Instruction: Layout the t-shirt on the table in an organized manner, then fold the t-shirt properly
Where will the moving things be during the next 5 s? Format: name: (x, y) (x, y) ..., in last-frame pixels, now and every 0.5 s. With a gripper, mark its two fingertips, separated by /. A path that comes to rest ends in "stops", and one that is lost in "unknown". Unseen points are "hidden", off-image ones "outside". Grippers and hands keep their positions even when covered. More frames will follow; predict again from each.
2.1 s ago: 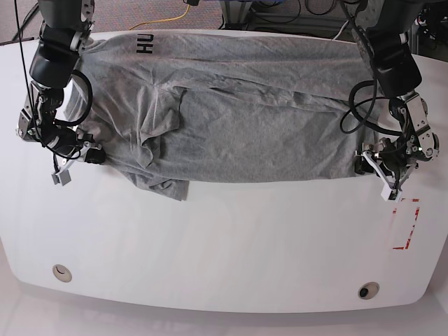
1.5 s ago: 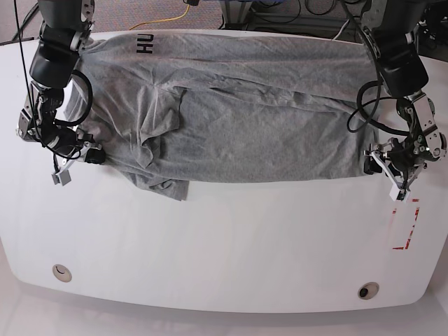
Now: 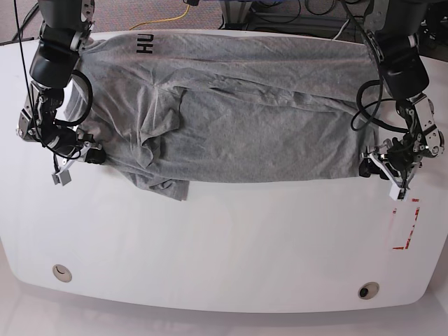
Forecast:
grey t-shirt: (218, 108) (218, 108) (218, 108) (218, 108) (218, 109) (219, 121) (223, 130) stops
robot's left gripper: (381, 177)/(363, 175) (381, 172)/(367, 170) (378, 173)/(365, 170) (370, 172)/(370, 172) (372, 187)/(372, 187) (371, 204)/(370, 204) (378, 223)/(377, 223) (378, 221)/(378, 220) (377, 215)/(377, 215) stops
robot's right gripper: (102, 162)/(98, 161) (102, 162)/(98, 161) (102, 162)/(98, 161) (102, 162)/(98, 161) (97, 171)/(93, 171) (93, 181)/(89, 181) (79, 191)/(74, 192) (88, 183)/(76, 185) (101, 181)/(78, 180) (106, 175)/(84, 171) (106, 170)/(101, 169)

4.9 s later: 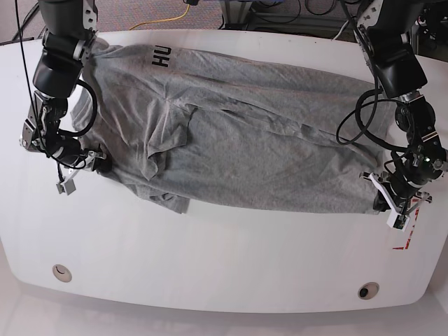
grey t-shirt: (224, 130) (224, 133) (222, 142) (221, 142) (221, 136) (224, 122) (226, 119) (227, 116) stops
robot's left gripper: (377, 212)/(376, 212) (376, 212)/(376, 212) (377, 226)/(376, 226) (376, 214)/(375, 214) (382, 202)/(382, 201) (387, 192)/(387, 192) (391, 180)/(391, 180) (394, 167)/(393, 167) (401, 160)/(390, 155) (410, 159)/(395, 152) (420, 176)/(399, 167)
robot's right gripper: (108, 172)/(99, 170) (102, 173)/(99, 172) (88, 189)/(84, 189) (92, 173)/(88, 174) (91, 160)/(87, 162) (88, 143)/(84, 145) (99, 121)/(95, 123) (107, 119)/(103, 121) (111, 99)/(96, 106) (104, 113)/(88, 118) (100, 162)/(86, 163)

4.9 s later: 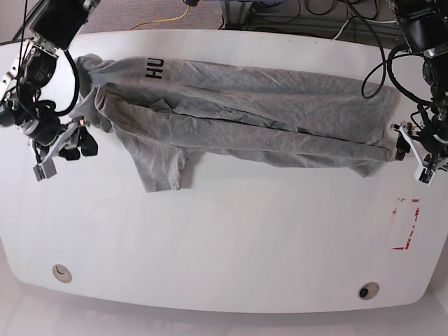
robot's left gripper: (419, 173)/(398, 164) (415, 184)/(395, 175) (416, 184)/(395, 175) (416, 184)/(395, 175) (416, 184)/(395, 175) (416, 184)/(395, 175) (416, 184)/(395, 175) (415, 183)/(395, 174) (413, 177)/(392, 169) (402, 177)/(382, 167) (401, 177)/(381, 167)
robot's right gripper: (95, 156)/(80, 159) (125, 179)/(106, 176) (152, 173)/(134, 170) (162, 174)/(144, 172) (162, 173)/(143, 172) (173, 172)/(158, 172) (165, 178)/(164, 178) (176, 177)/(175, 177) (187, 126)/(187, 126) (191, 98)/(191, 98) (217, 67)/(201, 87)

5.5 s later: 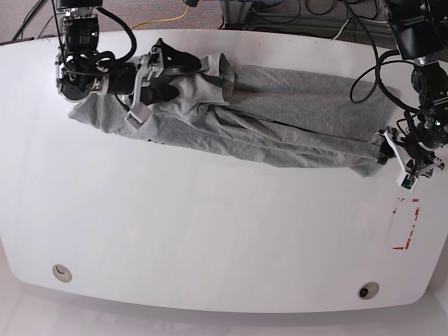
robot's left gripper: (400, 177)/(380, 167) (400, 177)/(380, 167) (398, 176)/(378, 167) (398, 176)/(378, 167) (398, 176)/(378, 167) (398, 176)/(378, 167) (398, 176)/(378, 166) (398, 176)/(378, 166) (398, 178)/(378, 168) (387, 189)/(366, 178) (382, 193)/(361, 182)
robot's right gripper: (196, 72)/(176, 96) (196, 93)/(172, 119) (221, 93)/(198, 132) (216, 76)/(199, 117) (206, 101)/(203, 106) (207, 112)/(207, 113) (201, 141)/(201, 142) (209, 127)/(196, 151) (177, 153)/(150, 183) (174, 149)/(173, 150) (200, 129)/(200, 130)

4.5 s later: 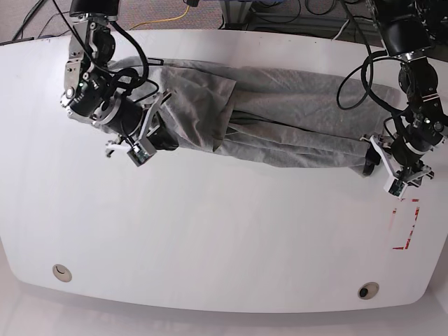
robot's left gripper: (387, 189)/(366, 178) (382, 193)/(361, 182) (384, 193)/(362, 182) (396, 201)/(373, 192) (397, 175)/(376, 165) (409, 162)/(379, 145) (397, 155)/(369, 136) (399, 154)/(373, 136) (399, 162)/(372, 146) (388, 155)/(377, 148) (383, 153)/(382, 153)
robot's right gripper: (174, 149)/(173, 150) (200, 129)/(200, 130) (205, 126)/(204, 126) (209, 151)/(209, 151) (209, 141)/(209, 142) (209, 139)/(208, 140) (209, 139)/(208, 140) (208, 139)/(208, 140) (208, 139)/(208, 140) (197, 143)/(196, 143) (194, 144)/(193, 144)

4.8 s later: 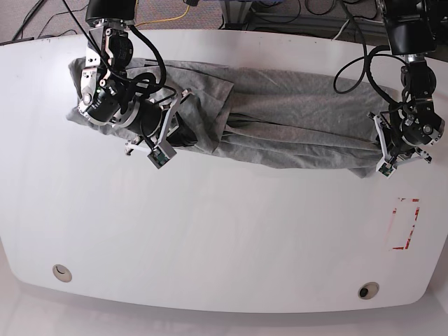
grey t-shirt: (232, 113) (234, 114) (236, 115) (236, 113) (239, 110) (241, 108) stops
robot's left gripper: (385, 154)/(379, 150) (384, 166)/(384, 166) (390, 172)/(390, 171) (394, 146)/(394, 146) (400, 127)/(400, 127) (399, 113)/(398, 113) (408, 119)/(390, 107) (419, 151)/(399, 140) (399, 175)/(388, 169) (383, 159)/(374, 154) (356, 135)/(354, 134)
robot's right gripper: (193, 144)/(193, 144) (194, 144)/(193, 144) (194, 139)/(194, 140) (194, 140)/(193, 140) (194, 140)/(193, 140) (193, 139)/(193, 140) (194, 139)/(193, 140) (197, 139)/(196, 140) (202, 135)/(201, 136) (188, 130)/(187, 131) (187, 115)/(186, 115)

